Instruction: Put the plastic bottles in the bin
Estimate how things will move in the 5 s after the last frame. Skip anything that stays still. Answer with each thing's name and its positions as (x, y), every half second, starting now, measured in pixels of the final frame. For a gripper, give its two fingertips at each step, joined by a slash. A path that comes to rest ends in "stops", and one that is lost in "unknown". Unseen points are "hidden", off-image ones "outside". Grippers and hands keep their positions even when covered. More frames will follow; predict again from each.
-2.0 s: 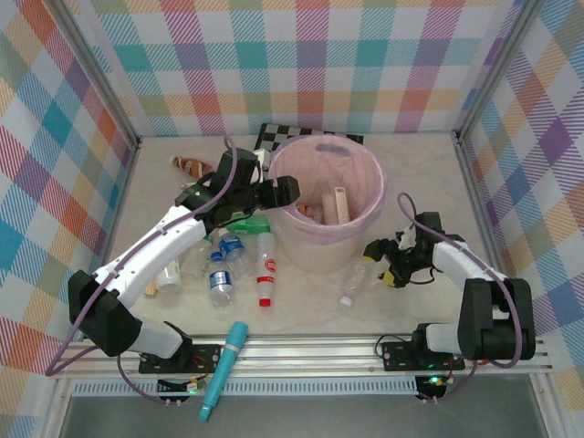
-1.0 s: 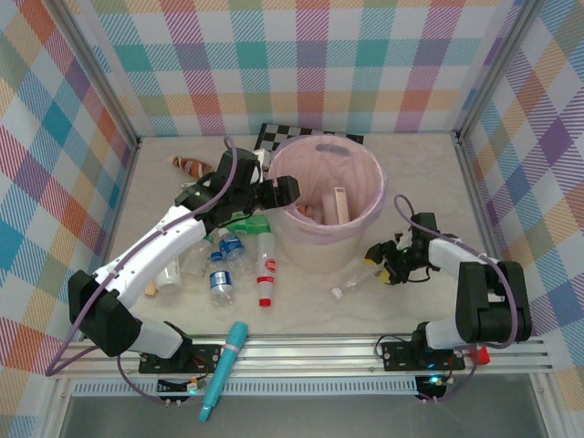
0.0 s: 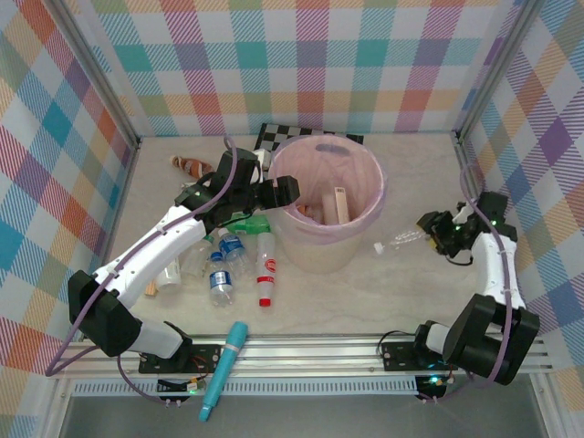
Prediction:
clear unlabelled bottle with white cap: (402, 240) (438, 180) (408, 148) (360, 159) (343, 189) (339, 203) (345, 202) stops
robot's left gripper: (271, 195)/(296, 190) (271, 195)/(296, 191) (271, 196)/(296, 191) (270, 196)/(296, 191) (270, 196)/(295, 191) (270, 195)/(295, 191) (269, 196)/(295, 191) (266, 195)/(295, 191) (254, 178)/(288, 177) (150, 214)/(185, 197) (149, 276)/(174, 250)
robot's right gripper: (419, 226)/(426, 237) (466, 162)/(477, 174) (443, 115)/(456, 124) (347, 144)/(363, 145) (335, 179)/(351, 174) (324, 195)/(343, 189) (320, 197)/(346, 189) (317, 170)/(350, 161) (325, 163)/(358, 158) (330, 161)/(362, 158) (351, 157)/(382, 158)

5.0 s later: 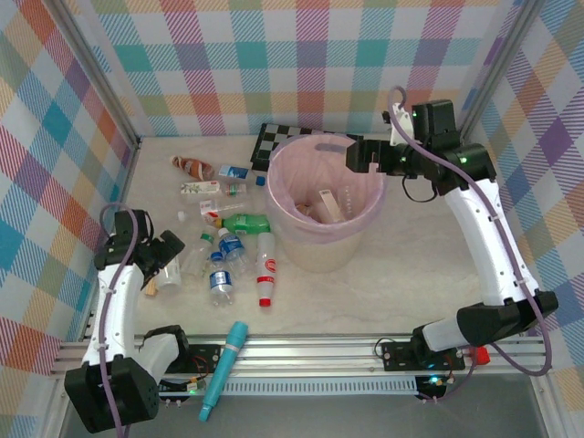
bottle with white and orange label: (167, 265) (167, 265) (168, 261) hidden hidden (185, 173) (260, 150) (303, 148) (317, 145) (320, 159) (306, 194)
robot's left gripper: (147, 274)/(173, 248) (155, 286)/(178, 262) (158, 283)/(180, 260) (161, 279)/(179, 261) (149, 247)/(166, 230) (177, 194)/(192, 180) (266, 174)/(279, 169) (296, 173)/(308, 170) (288, 173)/(307, 169) (244, 182)/(270, 175) (248, 193)/(273, 186)
robot's right gripper: (349, 157)/(381, 158) (355, 161)/(386, 163) (357, 161)/(388, 164) (357, 161)/(388, 164) (356, 162)/(386, 165) (343, 148)/(365, 154) (306, 132)/(325, 136) (295, 128)/(310, 134) (301, 128)/(312, 132) (314, 137)/(331, 139) (294, 180)/(313, 180)

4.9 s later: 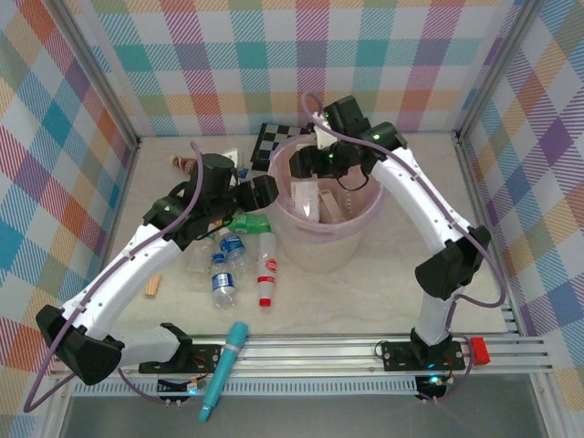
clear unlabelled bottle with white cap: (347, 202) (347, 202) (347, 202) (345, 203) (322, 203) (310, 207) (312, 217) (334, 211) (351, 206) stops
bottle with white and orange label: (306, 189) (308, 208) (304, 209) (300, 209) (280, 218) (278, 223) (284, 224) (299, 215) (311, 208) stops
water bottle with blue cap: (223, 282) (223, 282) (223, 282) (223, 282) (223, 282) (218, 285) (207, 291) stops
bin with pink liner: (326, 203) (326, 203) (326, 203) (322, 203) (295, 208) (290, 210) (299, 214) (312, 205) (323, 199) stops
white bottle with red cap: (266, 268) (266, 268) (266, 268) (266, 268) (266, 268) (263, 271) (254, 276) (254, 276) (254, 276) (255, 276) (258, 276)
robot's left gripper: (248, 193)/(273, 186) (250, 195)/(273, 188) (250, 195)/(274, 188) (238, 195)/(266, 188) (193, 225)/(225, 211) (209, 210)/(239, 197) (238, 195)/(266, 185) (246, 177)/(274, 168) (180, 218)/(213, 206) (172, 270)/(203, 255) (179, 266)/(207, 254)
robot's right gripper: (294, 171)/(313, 170) (296, 196)/(318, 197) (295, 192)/(324, 194) (301, 175)/(334, 174) (310, 160)/(341, 156) (310, 172)/(340, 170) (334, 178)/(358, 180) (362, 172)/(386, 176) (356, 146)/(388, 151) (366, 142)/(399, 146) (368, 146)/(401, 149)

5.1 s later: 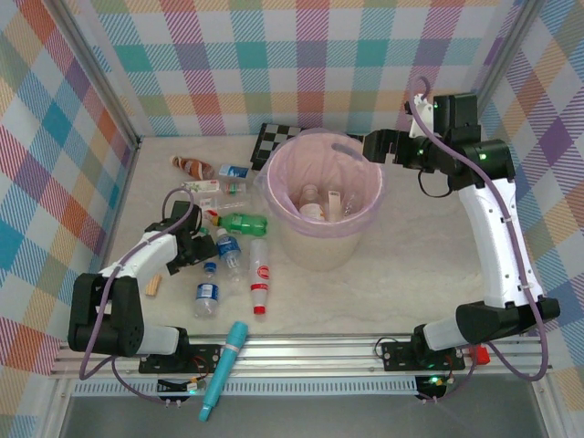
clear bottle with green neck band: (195, 245) hidden (186, 204) (230, 168) (276, 154) (282, 150) (287, 146) (309, 137) (344, 163) (339, 193) (331, 203)
robot's left gripper: (181, 265)/(207, 253) (184, 261)/(203, 252) (176, 235)/(194, 225) (221, 187)/(238, 184) (265, 178)/(279, 179) (270, 172)/(285, 174) (268, 171)/(288, 174) (231, 182)/(262, 181) (194, 234)/(225, 223) (190, 269)/(222, 256) (192, 283)/(224, 269)
robot's right gripper: (368, 147)/(402, 150) (369, 147)/(402, 151) (364, 144)/(394, 149) (330, 127)/(353, 133) (291, 119)/(311, 127) (283, 122)/(295, 128) (285, 120)/(293, 124) (316, 104)/(325, 107) (343, 142)/(355, 142) (331, 177)/(342, 175) (321, 192)/(336, 190)

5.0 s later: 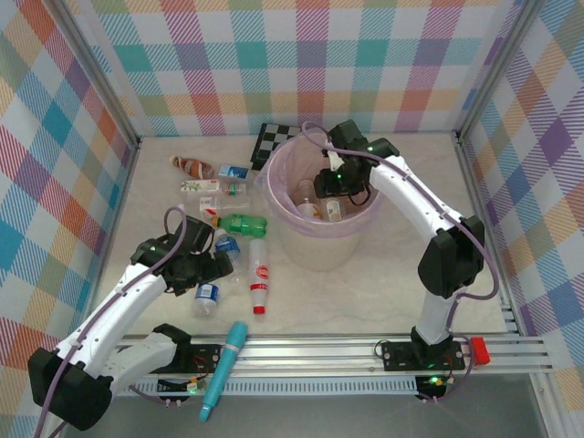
water bottle with blue cap: (207, 291) (207, 291) (207, 291) (207, 291) (207, 260) (207, 226) (234, 160) (267, 151) (276, 153) (300, 153) (323, 153)
robot's left gripper: (192, 283)/(224, 270) (192, 294)/(224, 280) (191, 307)/(224, 292) (196, 313)/(220, 299) (197, 303)/(217, 292) (201, 249)/(220, 241) (226, 185)/(245, 179) (264, 177)/(279, 174) (270, 178)/(285, 176) (269, 176)/(289, 172) (248, 175)/(274, 171)
robot's right gripper: (321, 192)/(336, 191) (313, 181)/(339, 178) (317, 162)/(345, 159) (330, 160)/(358, 159) (334, 159)/(362, 159) (337, 166)/(364, 166) (317, 153)/(337, 155) (275, 138)/(293, 143) (270, 138)/(282, 142) (272, 135)/(281, 138) (311, 116)/(321, 118)

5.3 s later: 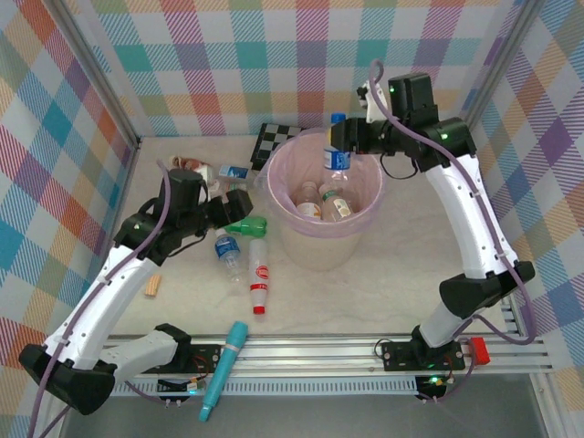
water bottle with blue cap: (337, 152) (328, 171) (320, 191) (318, 196) stops
blue-label bottle with white cap: (229, 255) (229, 255) (229, 255) (229, 255) (228, 254) (225, 248) (216, 227) (236, 186) (262, 167) (271, 164) (272, 163)
robot's left gripper: (220, 212)/(247, 202) (212, 264)/(237, 251) (219, 276)/(243, 264) (222, 277)/(244, 265) (223, 283)/(242, 272) (224, 276)/(239, 266) (213, 265)/(229, 256) (231, 219)/(246, 214) (261, 203)/(273, 200) (267, 201)/(278, 199) (257, 200)/(279, 196)
robot's right gripper: (331, 137)/(344, 138) (308, 178)/(321, 178) (308, 184)/(323, 185) (307, 180)/(333, 181) (328, 164)/(356, 166) (335, 172)/(362, 174) (330, 170)/(356, 173) (300, 146)/(320, 149) (265, 139)/(287, 142) (258, 146)/(274, 149) (261, 142)/(275, 145)

